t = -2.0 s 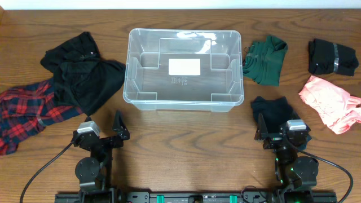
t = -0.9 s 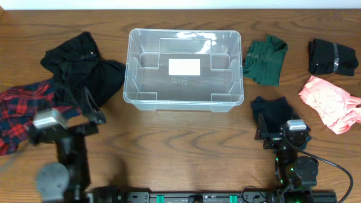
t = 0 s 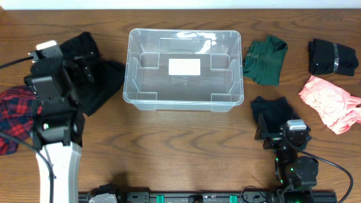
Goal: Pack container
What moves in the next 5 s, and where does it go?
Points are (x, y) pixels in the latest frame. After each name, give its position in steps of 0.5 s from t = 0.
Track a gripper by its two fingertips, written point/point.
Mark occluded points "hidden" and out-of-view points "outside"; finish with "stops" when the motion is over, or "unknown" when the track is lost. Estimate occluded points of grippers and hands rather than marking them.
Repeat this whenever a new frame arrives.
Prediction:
robot's left gripper: (39, 71)/(75, 60) (25, 91)/(54, 77) (25, 83)/(53, 71) (37, 89)/(63, 80) (36, 85)/(63, 78) (45, 75)/(72, 71) (59, 83)/(80, 80) (67, 78)/(70, 77) (57, 67)/(59, 67) (44, 66)/(70, 62) (45, 70)/(71, 65)

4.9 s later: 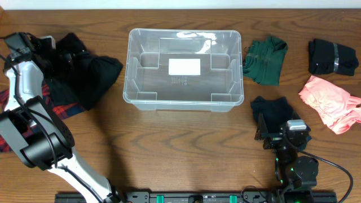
large black garment: (81, 72) (81, 72) (80, 71) (80, 70) (80, 59) (80, 43) (110, 41) (139, 48) (153, 54) (168, 61) (171, 64)
robot's left gripper: (47, 69)/(73, 65) (43, 74)/(66, 61) (50, 77)/(69, 65) (57, 67)/(58, 66) (59, 50)/(60, 49) (53, 25)/(54, 24) (86, 16)/(88, 15) (146, 22)/(147, 23) (172, 45)/(174, 45) (164, 51)/(166, 51) (164, 56)/(166, 56)

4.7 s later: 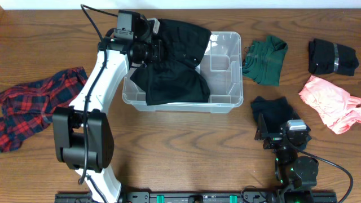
large black garment: (174, 63) (170, 64) (167, 66) (167, 67) (168, 68) (168, 71) stops
robot's left gripper: (164, 55)/(166, 54) (162, 59)/(164, 59) (151, 60)/(168, 60) (143, 50)/(162, 51) (163, 40)/(164, 40) (164, 55)/(165, 55) (158, 33)/(159, 33) (60, 47)/(65, 44) (33, 94)/(37, 79) (32, 105)/(38, 77) (32, 105)/(37, 77)

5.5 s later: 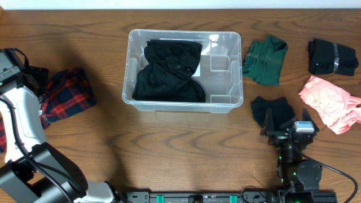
folded navy garment: (280, 125) (280, 125) (280, 125) (280, 125) (280, 125) (280, 125) (280, 125) (280, 125) (280, 125) (284, 117) (280, 99)
robot's right gripper: (269, 109)/(303, 109) (305, 78)/(342, 85) (319, 59)/(344, 64) (314, 59)/(338, 66) (293, 68)/(318, 81) (289, 108)/(316, 124) (293, 123)/(318, 142) (289, 129)/(311, 150) (291, 130)/(303, 144) (295, 135)/(296, 136) (306, 92)/(308, 93)

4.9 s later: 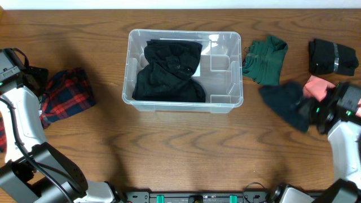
folded navy garment: (289, 104) (243, 77) (197, 50) (202, 48) (214, 52) (215, 58) (215, 62) (215, 64) (215, 66) stops
robot's right gripper: (304, 107)/(306, 109) (267, 36)/(270, 36) (214, 51)/(216, 51) (220, 53)/(222, 53) (227, 62)/(229, 63) (222, 64)/(225, 66) (201, 57)/(219, 71) (199, 56)/(203, 56) (218, 65)/(218, 65) (228, 59)/(228, 59) (223, 75)/(223, 75)

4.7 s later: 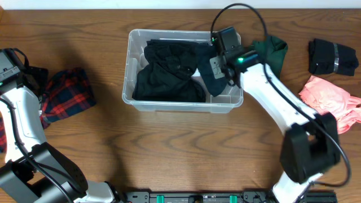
folded green garment: (266, 60) (266, 60) (266, 60) (266, 60) (266, 60) (266, 60) (266, 60) (265, 61) (264, 61) (265, 40) (243, 35)
robot's right gripper: (224, 63)/(224, 63) (220, 77)/(220, 77) (221, 59)/(221, 59) (216, 50)/(216, 50) (209, 52)/(222, 47) (268, 31)/(294, 32) (282, 50)/(308, 58) (267, 62)/(288, 68) (272, 66)/(272, 66) (280, 47)/(281, 47) (240, 32)/(241, 32)

